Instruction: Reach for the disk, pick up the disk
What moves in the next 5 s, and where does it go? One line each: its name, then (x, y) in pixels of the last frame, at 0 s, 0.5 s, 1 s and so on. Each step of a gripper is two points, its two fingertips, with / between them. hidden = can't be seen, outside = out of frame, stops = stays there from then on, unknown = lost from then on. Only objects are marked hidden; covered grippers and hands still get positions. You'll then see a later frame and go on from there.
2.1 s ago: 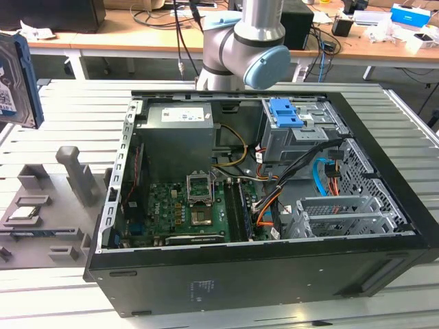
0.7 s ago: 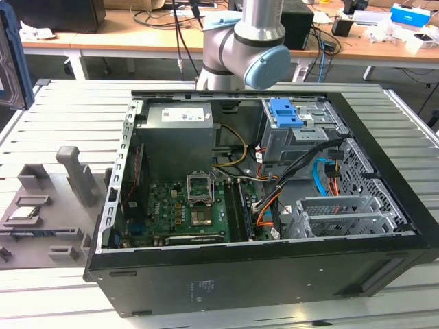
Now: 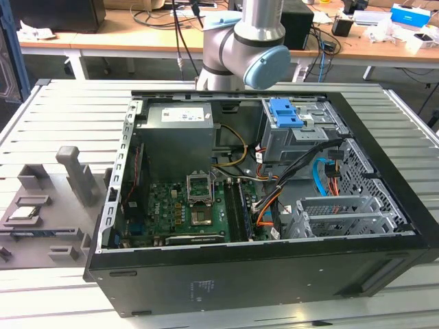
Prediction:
hard disk in blue caddy: (1, 46) (1, 40) (1, 36) (1, 34) (2, 32) (10, 31) (17, 30) (25, 28) (40, 28) (58, 29) (75, 29)

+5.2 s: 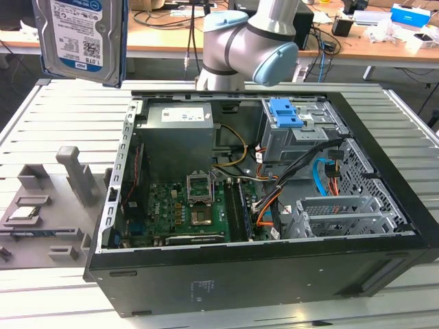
hard disk in blue caddy: (82, 29) (102, 30) (118, 31) (132, 33) (141, 34) (150, 35) (158, 37) (166, 38) (177, 41) (184, 44) (191, 47)
black two-finger gripper: outside outside outside (116, 4)/(120, 0) (126, 6)/(130, 1) (135, 8)/(138, 3) (143, 11)/(147, 5) (152, 13)/(155, 7) (163, 17)/(165, 10) (170, 21)/(172, 13) (177, 24)/(179, 16)

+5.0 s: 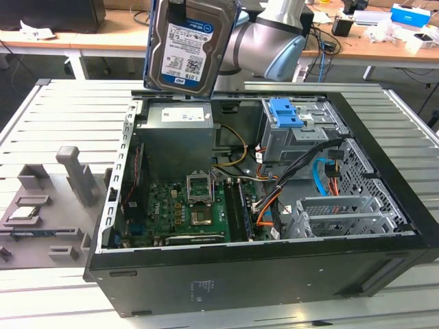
hard disk in blue caddy: (191, 47) (199, 50) (207, 54) (213, 57) (217, 60) (220, 63) (220, 65) (221, 68) (222, 71) (222, 75) (223, 79)
black two-finger gripper: (177, 24)/(179, 16) (186, 29)/(188, 21) (196, 33)/(197, 25) (203, 37)/(203, 29) (209, 41)/(209, 32) (211, 45)/(211, 35) (212, 47)/(212, 37) (212, 50)/(212, 40) (212, 54)/(212, 44) (213, 57)/(213, 47) (213, 62)/(213, 51)

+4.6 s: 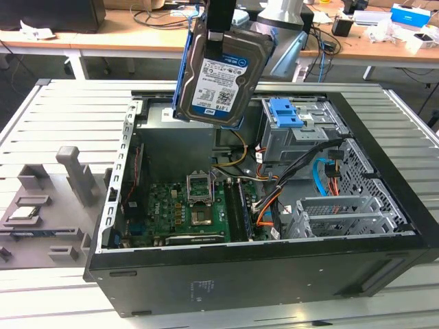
hard disk in blue caddy: (222, 76) (223, 80) (224, 84) (225, 87) (226, 91) (227, 96) (228, 100) (229, 105) (230, 110) (231, 114) (232, 119)
black two-finger gripper: (213, 58)/(213, 48) (213, 62)/(213, 52) (214, 66)/(214, 55) (215, 71)/(215, 60) (215, 75)/(215, 64) (216, 80)/(216, 68) (216, 85)/(216, 73) (217, 90)/(217, 77) (218, 95)/(217, 81) (219, 99)/(218, 86) (220, 105)/(219, 91)

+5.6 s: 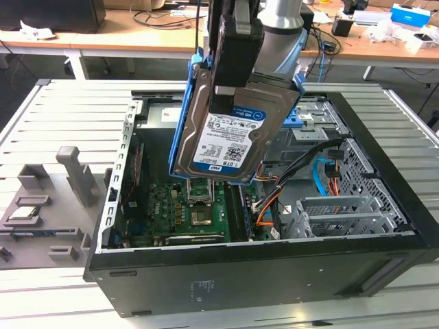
hard disk in blue caddy: (234, 125) (235, 132) (237, 141) (242, 146) (249, 152) (263, 155) (282, 156) (297, 156) (312, 156) (327, 156) (342, 156)
black two-finger gripper: (221, 112)/(220, 98) (221, 120)/(221, 104) (223, 129)/(222, 112) (229, 135)/(227, 118) (236, 143)/(234, 125) (252, 147)/(249, 130) (274, 149)/(269, 131) (290, 149)/(285, 131) (307, 149)/(300, 131) (324, 149)/(316, 131) (340, 149)/(332, 132)

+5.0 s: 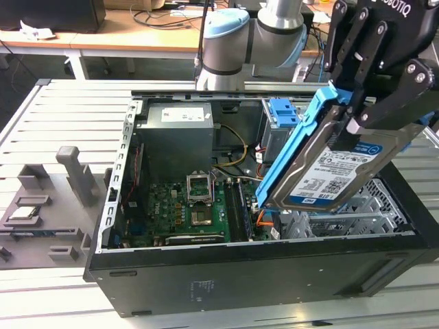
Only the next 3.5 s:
hard disk in blue caddy: (342, 156) (358, 155) (374, 155) (384, 155) (390, 152) (394, 151) (397, 154) (399, 155)
black two-finger gripper: (340, 149)/(332, 132) (361, 149)/(351, 132) (379, 149)/(368, 132) (391, 150)/(379, 132) (397, 148)/(386, 130) (402, 148)/(390, 131) (405, 150)/(393, 133) (407, 151)/(395, 134)

